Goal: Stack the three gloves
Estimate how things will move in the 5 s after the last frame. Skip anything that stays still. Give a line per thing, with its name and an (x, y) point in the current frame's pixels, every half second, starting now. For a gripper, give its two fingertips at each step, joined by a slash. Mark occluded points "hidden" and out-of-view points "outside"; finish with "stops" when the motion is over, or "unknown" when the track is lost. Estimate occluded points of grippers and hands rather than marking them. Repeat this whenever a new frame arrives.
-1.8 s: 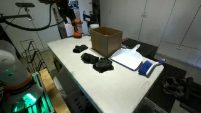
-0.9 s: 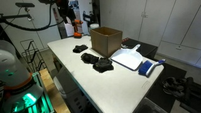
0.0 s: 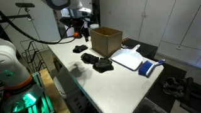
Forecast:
black glove: (90, 58) (90, 58) (90, 58) (90, 59) (90, 59) (90, 59) (90, 58) (85, 52) (80, 43) (80, 39) (80, 39)
gripper: (87, 41)/(81, 38) (88, 43)/(82, 39) (86, 48)/(79, 45) (86, 55)/(80, 53) (87, 56)/(82, 55) (86, 57)/(84, 57) (86, 57)/(85, 57) (82, 50)/(82, 50) (76, 40)/(75, 41) (77, 37)/(77, 37) (78, 38)/(78, 38)

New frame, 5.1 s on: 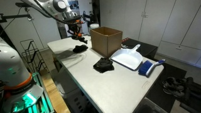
black glove: (80, 39) (80, 41) (80, 43) (79, 45) stops
gripper: (78, 38)/(78, 38) (77, 39)/(77, 39) (78, 41)/(77, 41) (80, 42)/(78, 43) (80, 41)/(75, 46) (76, 43)/(69, 47) (75, 38)/(66, 40) (77, 39)/(68, 41) (87, 49)/(77, 48) (97, 58)/(88, 57) (100, 64)/(93, 62)

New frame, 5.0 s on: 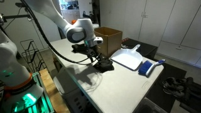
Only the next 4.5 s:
bulky black glove: (104, 65) (103, 65) (95, 56) (86, 48) (81, 42) (81, 42) (81, 44) stops
gripper: (100, 64)/(93, 62) (98, 64)/(96, 63) (92, 55)/(92, 54) (82, 42)/(81, 42) (79, 36)/(78, 36) (78, 39)/(78, 39) (77, 42)/(76, 42) (78, 43)/(76, 42) (79, 41)/(73, 38) (79, 35)/(72, 33)

